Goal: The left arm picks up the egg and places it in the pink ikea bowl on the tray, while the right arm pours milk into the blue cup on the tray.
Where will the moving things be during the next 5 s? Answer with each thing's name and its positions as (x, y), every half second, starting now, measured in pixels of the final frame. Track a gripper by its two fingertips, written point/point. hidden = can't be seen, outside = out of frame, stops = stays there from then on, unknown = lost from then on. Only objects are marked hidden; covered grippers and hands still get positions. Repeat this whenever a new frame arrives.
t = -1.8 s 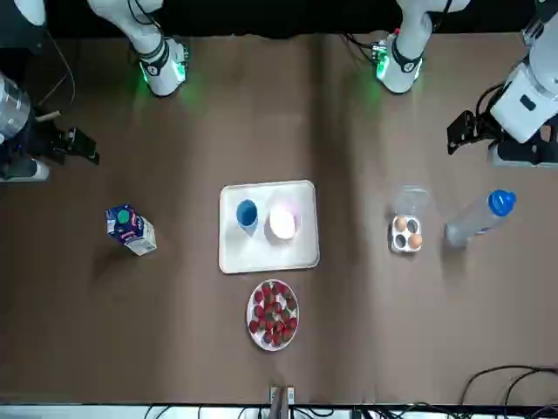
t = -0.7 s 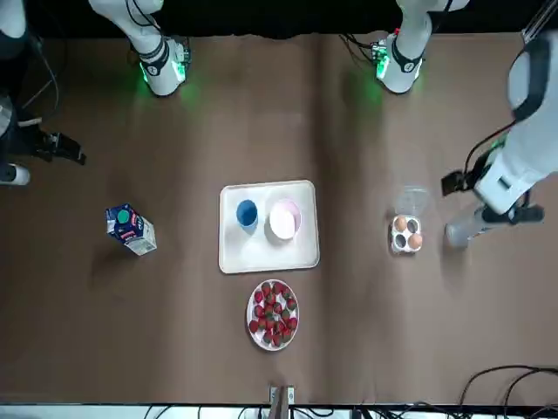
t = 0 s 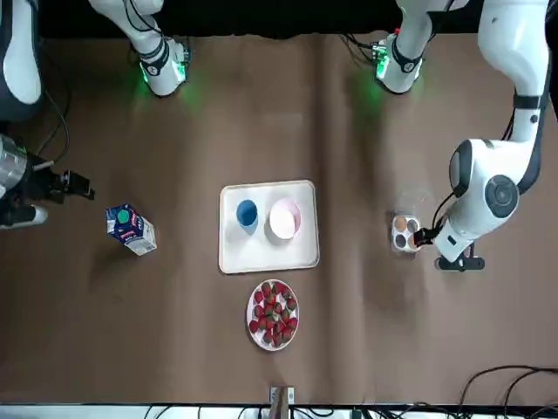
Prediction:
brown egg: (415, 241) (415, 241) (415, 241) (415, 241) (415, 241) (415, 241) (415, 241) (417, 243) (431, 249) (390, 232) (339, 212)
left gripper: (93, 196)/(64, 201) (93, 211)/(70, 230) (85, 218)/(68, 254) (93, 220)/(81, 256) (101, 222)/(95, 257) (109, 222)/(108, 258) (116, 219)/(120, 256) (117, 217)/(120, 254) (117, 216)/(120, 252) (120, 216)/(123, 251) (123, 216)/(127, 251)
right gripper: (417, 244)/(442, 257) (407, 240)/(428, 253) (405, 238)/(425, 251) (406, 238)/(424, 250) (407, 237)/(423, 249) (408, 237)/(423, 247) (409, 237)/(422, 246) (411, 239)/(424, 249) (424, 244)/(437, 253) (383, 228)/(396, 237) (332, 209)/(346, 217)

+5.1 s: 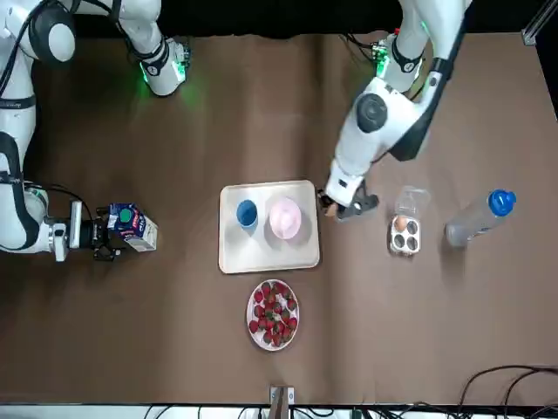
brown egg: (332, 209) (304, 209) (294, 210) (288, 217) (287, 219) (286, 216) (286, 210) stops
blue and white milk carton with green cap: (133, 228) (133, 228) (132, 228) (131, 229) (117, 232) (113, 230) (128, 224) (159, 217) (186, 212) (201, 205) (214, 200)
left gripper: (124, 216)/(127, 251) (127, 216)/(130, 250) (129, 216)/(132, 247) (127, 218)/(130, 245) (114, 219)/(114, 247) (109, 215)/(109, 245) (126, 208)/(125, 239) (159, 203)/(157, 231) (187, 198)/(184, 225) (201, 192)/(199, 219) (214, 187)/(212, 214)
right gripper: (325, 206)/(339, 215) (297, 206)/(310, 214) (288, 207)/(300, 216) (281, 213)/(294, 222) (278, 216)/(294, 227) (301, 230)/(323, 241) (354, 229)/(381, 238) (405, 192)/(437, 195) (442, 163)/(477, 162) (442, 158)/(476, 157) (441, 156)/(475, 155)

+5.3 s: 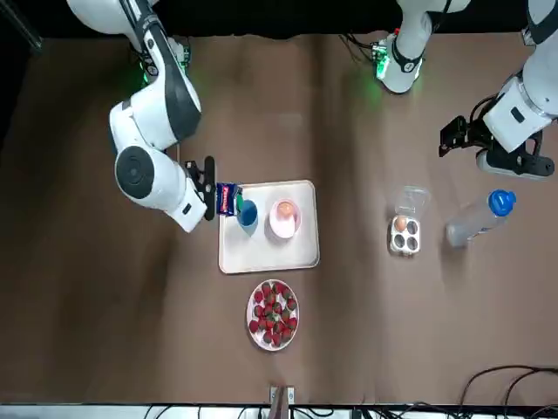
blue and white milk carton with green cap: (221, 199) (223, 200) (224, 203) (225, 205) (226, 206) (220, 209) (207, 217) (192, 224) (139, 230) (121, 232) (116, 234)
left gripper: (221, 186)/(220, 213) (223, 187)/(221, 214) (224, 189)/(222, 216) (225, 192)/(223, 219) (226, 193)/(224, 220) (220, 196)/(218, 223) (208, 203)/(205, 231) (192, 210)/(189, 238) (135, 215)/(133, 244) (117, 218)/(116, 248) (113, 220)/(112, 249)

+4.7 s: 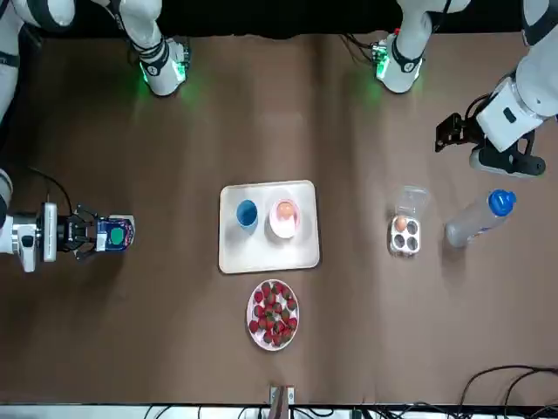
left gripper: (112, 219)/(111, 249) (114, 220)/(113, 249) (117, 221)/(115, 250) (118, 221)/(117, 248) (120, 220)/(119, 247) (121, 220)/(119, 247) (117, 216)/(116, 247) (112, 211)/(111, 248) (105, 208)/(105, 247) (95, 208)/(92, 243) (87, 210)/(84, 245)

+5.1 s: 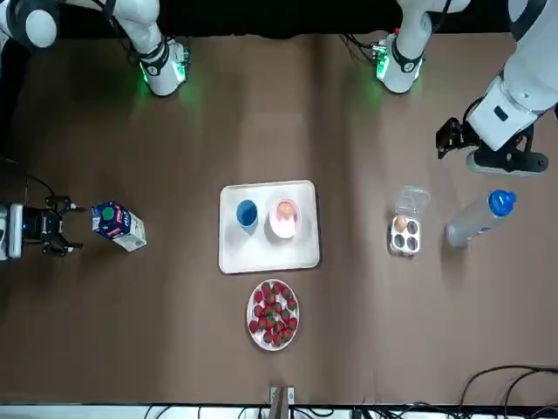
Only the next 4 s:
left gripper: (85, 210)/(82, 246) (77, 214)/(74, 250) (78, 223)/(67, 256) (85, 223)/(67, 250) (98, 209)/(75, 232) (101, 189)/(72, 203) (111, 176)/(78, 183) (117, 171)/(85, 177) (110, 165)/(77, 167)

